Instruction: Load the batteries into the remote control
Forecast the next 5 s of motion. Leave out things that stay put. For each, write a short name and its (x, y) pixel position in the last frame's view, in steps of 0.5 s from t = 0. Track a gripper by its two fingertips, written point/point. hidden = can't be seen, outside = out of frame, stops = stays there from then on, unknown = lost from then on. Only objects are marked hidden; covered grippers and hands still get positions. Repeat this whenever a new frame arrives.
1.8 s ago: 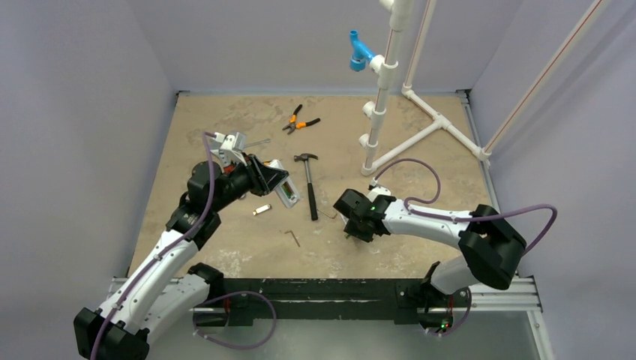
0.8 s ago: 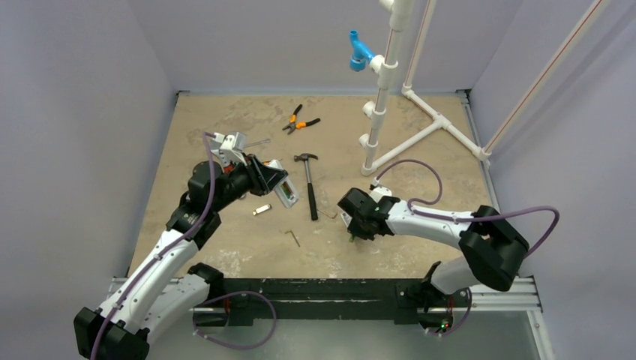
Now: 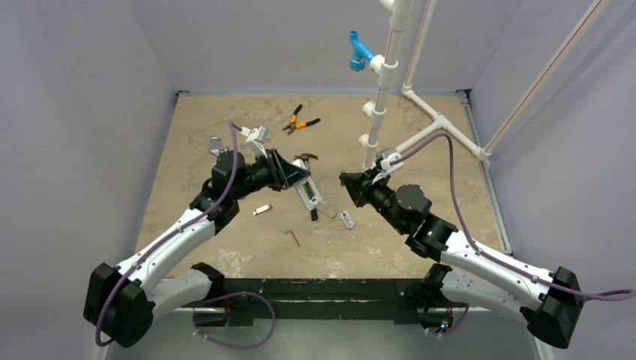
white remote control: (307, 185) (311, 186) (312, 186) (312, 186) (312, 187) (312, 187) (311, 187) (311, 187) (312, 187) (314, 188) (319, 192)
green battery: (343, 181) (320, 188) (315, 190) (315, 190) (315, 191) (315, 191) (315, 192) (315, 192) (316, 192) (318, 193) (323, 198)
robot's left gripper: (305, 171)/(309, 171) (311, 173)/(314, 173) (312, 174)/(315, 173) (313, 174)/(316, 174) (313, 174)/(316, 174) (312, 175)/(315, 174) (311, 174)/(314, 174) (311, 174)/(314, 173) (313, 175)/(316, 174) (313, 175)/(316, 174) (320, 179)/(323, 178)
robot's right gripper: (341, 175)/(343, 174) (318, 184)/(319, 182) (314, 187)/(315, 185) (315, 184)/(316, 183) (314, 185)/(315, 184) (315, 189)/(316, 187) (313, 188)/(315, 186) (312, 190)/(316, 185) (315, 190)/(323, 182) (315, 190)/(327, 176) (325, 189)/(338, 169)

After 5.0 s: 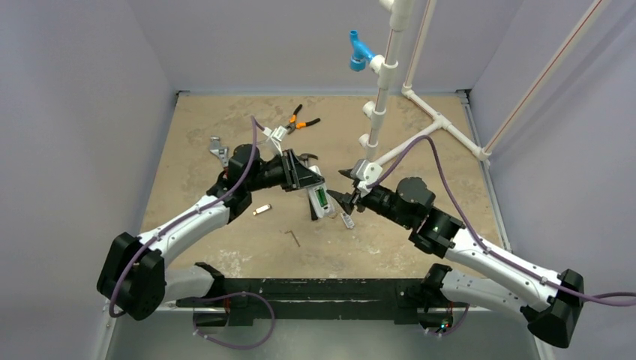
white remote control: (319, 192) (325, 197) (328, 200) stops
green battery: (323, 198) (329, 203) (332, 206) stops
robot's left gripper: (321, 179)/(324, 179) (332, 186)/(334, 186) stops
robot's right gripper: (327, 189)/(338, 171) (342, 195)/(350, 177) (348, 190)/(354, 174) (343, 198)/(345, 187) (335, 204)/(336, 194) (331, 204)/(331, 195) (330, 202)/(330, 195) (330, 203)/(330, 198) stops

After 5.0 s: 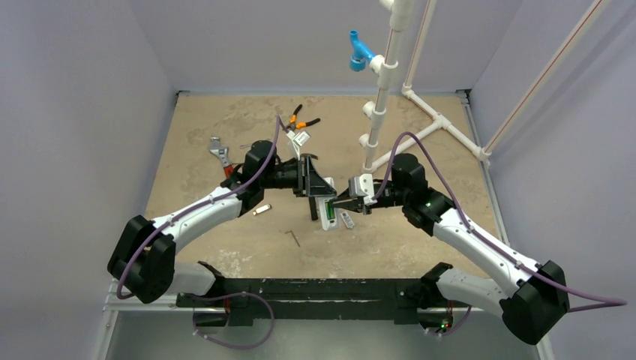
robot's right gripper: (329, 206)/(329, 202) (330, 207)/(329, 203) (328, 207)/(328, 204) (326, 208)/(325, 205) (329, 217)/(328, 214) (328, 215)/(328, 212) (335, 193)/(340, 186) (331, 198)/(339, 188) (329, 197)/(334, 191) stops

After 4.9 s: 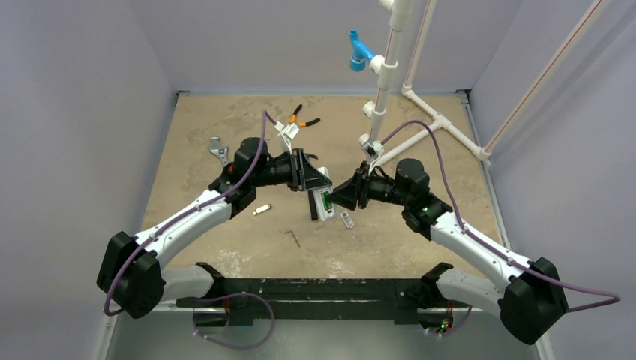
white remote control: (324, 194) (324, 193) (324, 192) (325, 188) (308, 187) stops
green battery: (328, 200) (327, 198) (328, 196) (329, 192) (311, 192) stops
robot's left gripper: (329, 181)/(331, 182) (328, 180)/(331, 180) (328, 181)/(331, 181) (329, 174)/(332, 175) (305, 176)/(309, 175) stops
robot's right gripper: (327, 196)/(331, 192) (328, 194)/(331, 191) (328, 195)/(335, 186) (326, 198)/(333, 187) (352, 195)/(368, 192) (348, 219)/(366, 214) (345, 224)/(357, 220) (344, 223)/(353, 219) stops

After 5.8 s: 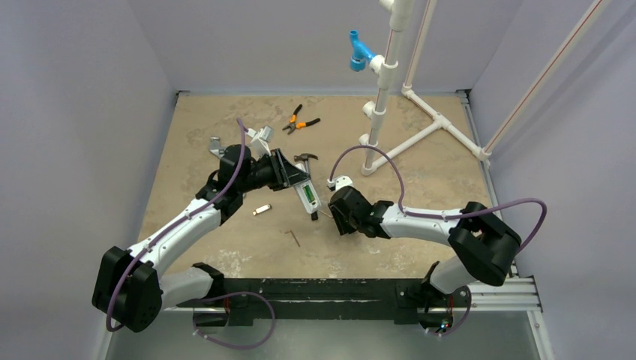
white remote control: (306, 188) (306, 188) (306, 188) (306, 188) (307, 187) (309, 185) (314, 185) (320, 185) stops
green battery: (310, 194) (310, 194) (310, 194) (310, 194) (311, 192) (312, 189) (318, 189) (323, 189) stops
robot's left gripper: (306, 176)/(309, 175) (306, 176)/(309, 175) (306, 176)/(309, 175) (306, 176)/(309, 175) (306, 176)/(310, 175) (307, 173)/(310, 172) (311, 173)/(314, 171) (319, 173)/(322, 172) (321, 172)/(324, 171) stops
robot's right gripper: (339, 225)/(349, 220) (340, 226)/(349, 221) (340, 226)/(349, 222) (341, 226)/(348, 222) (350, 229)/(356, 226) (350, 221)/(356, 218) (341, 198)/(348, 193) (338, 197)/(345, 191) (336, 194)/(343, 189) (335, 190)/(341, 186) (333, 188)/(339, 184)

